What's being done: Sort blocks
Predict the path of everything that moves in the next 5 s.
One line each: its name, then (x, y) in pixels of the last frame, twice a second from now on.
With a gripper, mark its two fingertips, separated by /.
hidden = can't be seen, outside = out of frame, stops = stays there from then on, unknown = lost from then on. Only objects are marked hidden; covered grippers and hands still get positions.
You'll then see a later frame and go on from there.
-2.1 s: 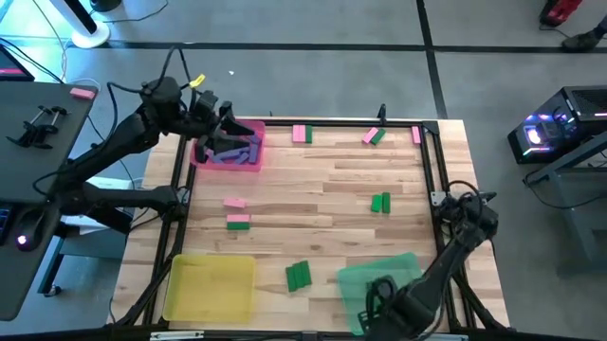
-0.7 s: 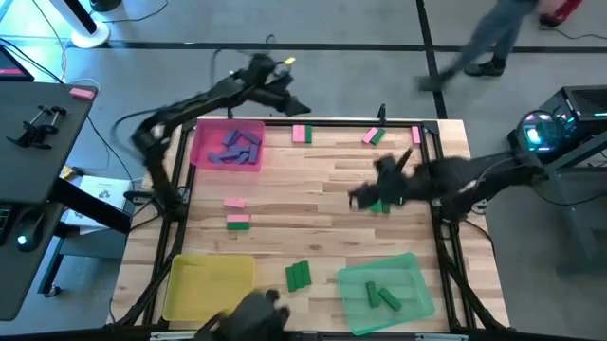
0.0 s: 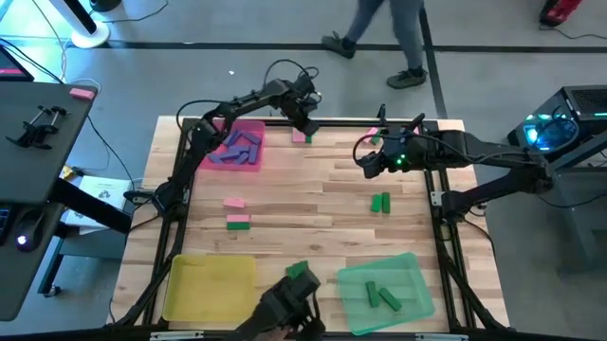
green block: (308, 134) hidden hidden (297, 165) (297, 165) (297, 166) (297, 166) (297, 167) hidden (309, 177) (311, 179)
robot's left gripper: (309, 133)/(309, 133) (308, 135)/(308, 135) (304, 150)/(304, 150) (290, 165)/(290, 165) (297, 174)/(297, 174) (296, 164)/(296, 164) (295, 164)/(295, 164) (297, 171)/(297, 171) (310, 195)/(310, 195) (310, 168)/(310, 168) (311, 179)/(311, 179)

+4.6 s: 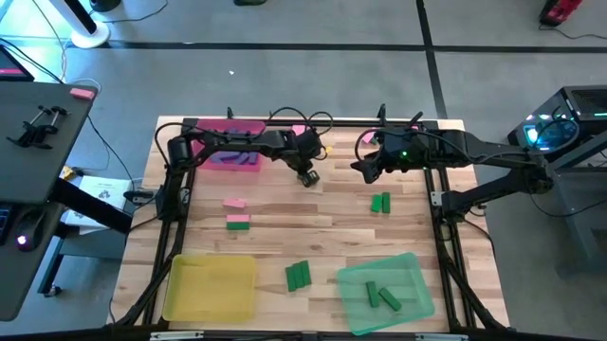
green block: (309, 177) (311, 179) hidden (310, 178) (314, 203) (311, 215) (311, 213) (319, 206) (327, 199) hidden hidden
robot's left gripper: (309, 168)/(309, 168) (309, 180)/(309, 180) (312, 179)/(312, 179) (309, 171)/(309, 171) (313, 204)/(313, 204) (307, 184)/(307, 184) (284, 179)/(284, 179) (282, 180)/(282, 180) (289, 163)/(289, 163) (296, 149)/(297, 153) (306, 146)/(307, 154)
robot's right gripper: (355, 163)/(364, 158) (355, 162)/(364, 159) (355, 162)/(365, 159) (356, 165)/(365, 161) (356, 166)/(365, 161) (343, 193)/(350, 186) (318, 220)/(323, 210) (314, 219)/(318, 208) (321, 211)/(322, 210) (365, 216)/(365, 216) (392, 283)/(392, 283)

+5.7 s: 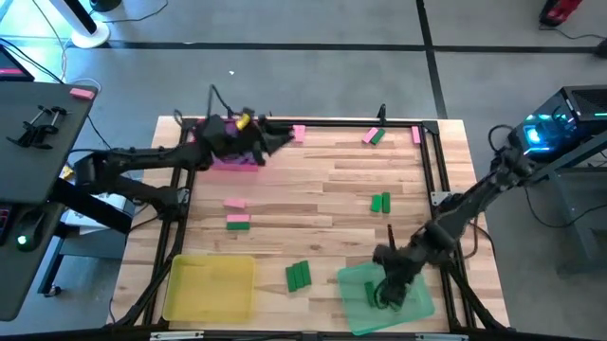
green block: (377, 136) hidden hidden hidden hidden hidden hidden hidden (309, 203) stops
robot's left gripper: (295, 129)/(295, 136) (285, 124)/(285, 129) (284, 123)/(285, 127) (283, 120)/(285, 124) (283, 120)/(285, 124) (283, 121)/(285, 126) (283, 122)/(285, 126) (285, 131)/(287, 137) (301, 174)/(303, 181) (298, 192)/(300, 200) (313, 192)/(319, 201)
robot's right gripper: (381, 297)/(386, 286) (373, 160)/(381, 160) (381, 146)/(382, 146) (378, 146)/(378, 146) (381, 139)/(381, 139) (379, 138)/(379, 138) (371, 146)/(371, 146) (349, 179)/(349, 179) (319, 204)/(319, 204) (331, 192)/(331, 192) (370, 176)/(370, 176)

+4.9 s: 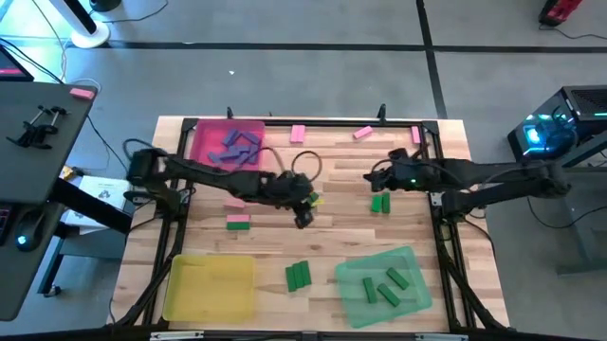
green block: (310, 200) (309, 202) (309, 202) hidden (370, 230) (360, 264) (352, 292) stops
robot's left gripper: (310, 195)/(314, 204) (310, 194)/(317, 203) (305, 196)/(313, 205) (320, 206)/(322, 208) (375, 229)/(374, 232) (366, 276)/(365, 279) (362, 270)/(357, 282) (291, 226)/(291, 238) (247, 222)/(247, 227) (243, 221)/(243, 221) (241, 224)/(241, 224)
robot's right gripper: (367, 176)/(367, 176) (372, 177)/(372, 177) (372, 177)/(372, 177) (369, 172)/(369, 172) (378, 215)/(378, 215) (383, 203)/(383, 203) (384, 205)/(384, 205) (383, 205)/(383, 205) (380, 195)/(380, 195) stops

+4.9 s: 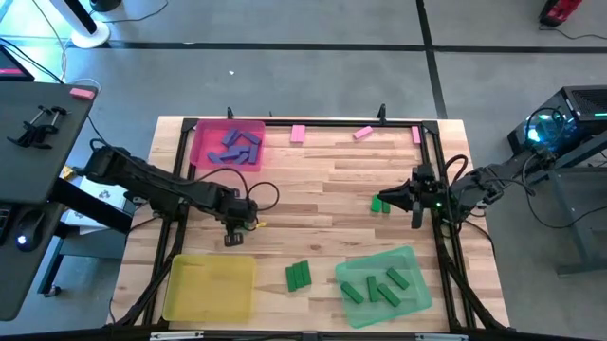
green block: hidden hidden (249, 242) hidden hidden (320, 194) (330, 225) (348, 277) (358, 308) stops
robot's left gripper: (241, 224)/(241, 224) (253, 238)/(253, 238) (258, 243)/(258, 246) (252, 234)/(254, 248) (252, 238)/(252, 245) (292, 208)/(292, 211) (364, 226)/(363, 229) (373, 285)/(367, 296) (352, 221)/(346, 235) (303, 192)/(301, 200) (296, 176)/(294, 184)
robot's right gripper: (379, 194)/(379, 194) (379, 194)/(379, 194) (379, 194)/(379, 194) (379, 195)/(379, 195) (379, 195)/(379, 195) (379, 199)/(379, 199) (377, 198)/(377, 198) (378, 194)/(378, 194) (378, 190)/(378, 190) (383, 197)/(392, 194) (390, 201)/(401, 200)

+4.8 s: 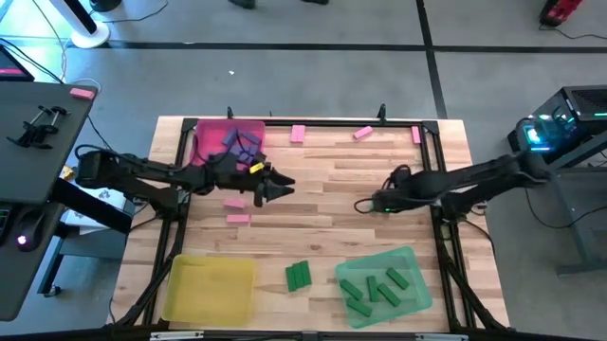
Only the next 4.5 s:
green block: hidden (386, 203) hidden hidden hidden hidden hidden hidden (360, 294) (360, 294)
robot's left gripper: (295, 183)/(294, 191) (295, 174)/(293, 182) (295, 175)/(293, 182) (295, 173)/(293, 181) (295, 172)/(292, 179) (273, 139)/(266, 147) (281, 145)/(277, 152) (281, 147)/(277, 154) (296, 200)/(292, 215) (282, 232)/(279, 245)
robot's right gripper: (388, 201)/(399, 200) (387, 203)/(397, 201) (384, 203)/(394, 201) (383, 204)/(393, 203) (381, 209)/(389, 208) (388, 203)/(388, 203) (368, 284)/(368, 284) (382, 301)/(386, 295) (351, 268)/(357, 262) (322, 261)/(325, 255)

